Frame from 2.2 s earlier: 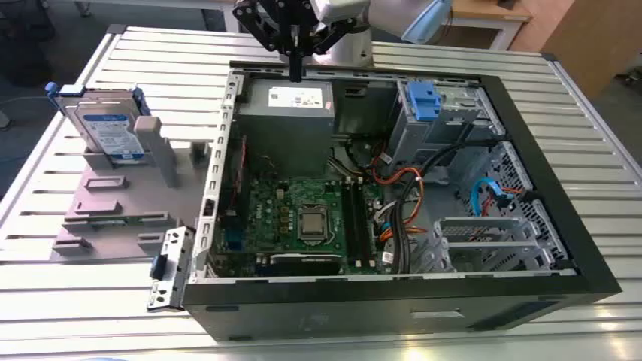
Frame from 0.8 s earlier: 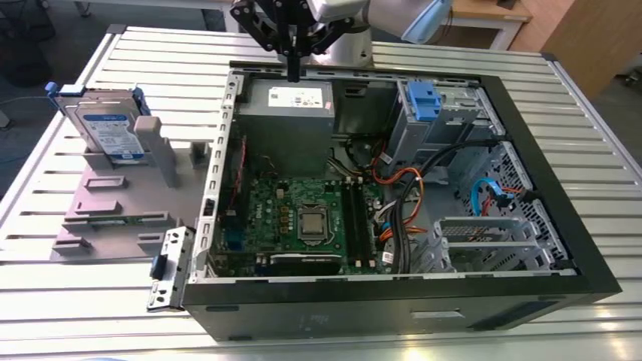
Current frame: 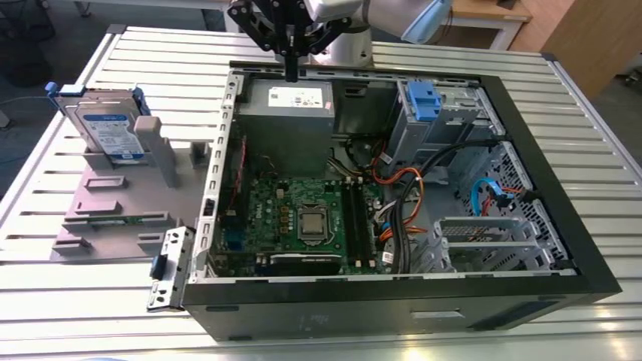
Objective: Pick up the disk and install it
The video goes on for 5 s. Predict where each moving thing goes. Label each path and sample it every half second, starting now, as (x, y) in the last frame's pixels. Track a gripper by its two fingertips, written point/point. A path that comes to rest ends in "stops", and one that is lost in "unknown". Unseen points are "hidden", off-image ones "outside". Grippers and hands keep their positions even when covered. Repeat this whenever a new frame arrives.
gripper: (293, 77)/(293, 77) (293, 77)/(292, 77) (282, 78)/(282, 78) (281, 78)/(281, 78) (280, 78)/(280, 78) (278, 78)/(278, 78) (276, 78)/(276, 78) (276, 78)/(275, 78) (272, 78)/(272, 78) stops

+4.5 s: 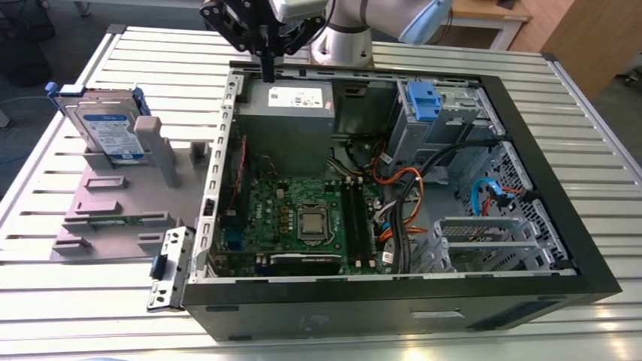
gripper: (271, 78)/(271, 78) (268, 78)/(267, 78) (266, 78)/(266, 78) (265, 78)/(265, 78) (265, 78)/(264, 78) (258, 78)/(258, 78) (257, 78)/(257, 78) stops

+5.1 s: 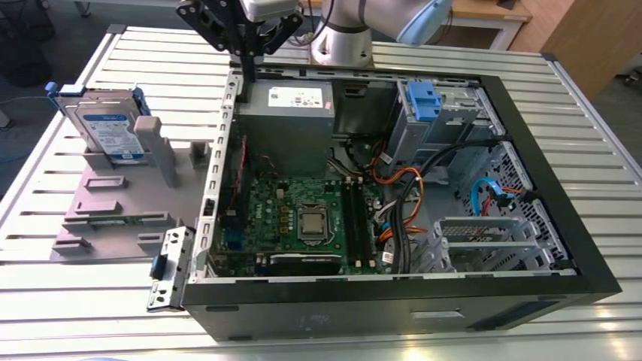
gripper: (253, 78)/(252, 78) (252, 78)/(251, 78) (250, 78)/(250, 78) (247, 78)/(247, 78) (246, 78)/(246, 77) (244, 77)/(244, 77) (242, 77)/(241, 77) (229, 78)/(229, 77) stops

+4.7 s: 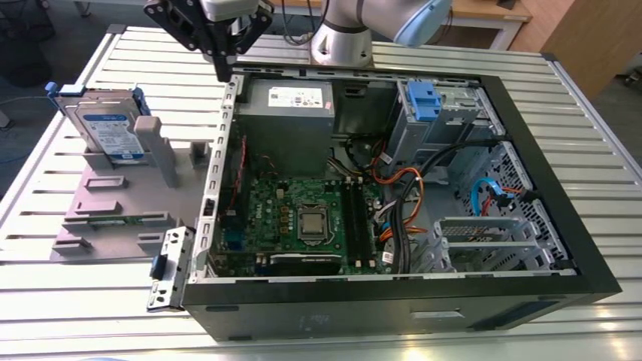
gripper: (227, 77)/(227, 77) (226, 77)/(226, 77) (225, 77)/(224, 77) (223, 77)/(222, 77) (222, 77)/(222, 77) (219, 77)/(218, 77) (218, 77)/(217, 77) stops

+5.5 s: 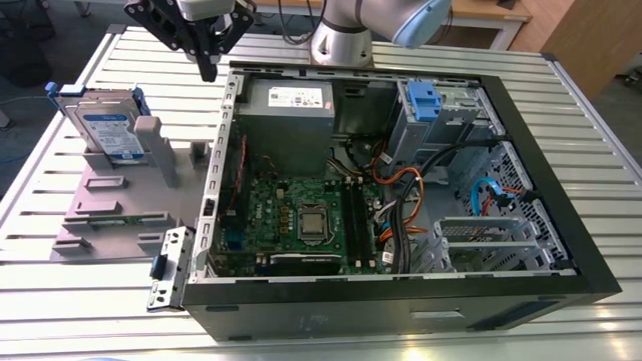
gripper: (212, 77)/(212, 77) (211, 77)/(211, 77) (208, 77)/(208, 77) (205, 77)/(204, 77) (201, 77)/(200, 77) (195, 77)/(195, 77) stops

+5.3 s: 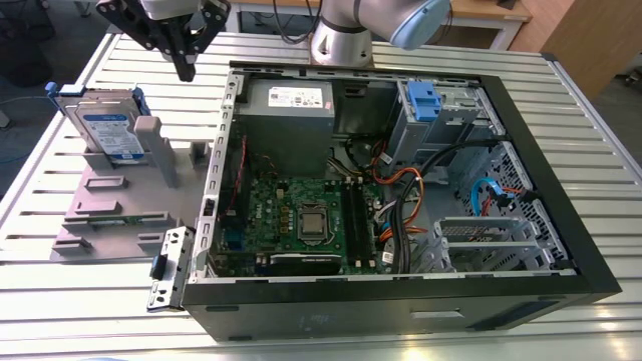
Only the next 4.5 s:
gripper: (190, 77)/(190, 77) (190, 77)/(189, 77) (189, 77)/(188, 77) (188, 77)/(187, 77) (187, 77)/(186, 77) (186, 77)/(185, 77) (184, 77)/(184, 77) (183, 77)/(183, 77) (178, 78)/(177, 78) (169, 79)/(169, 79)

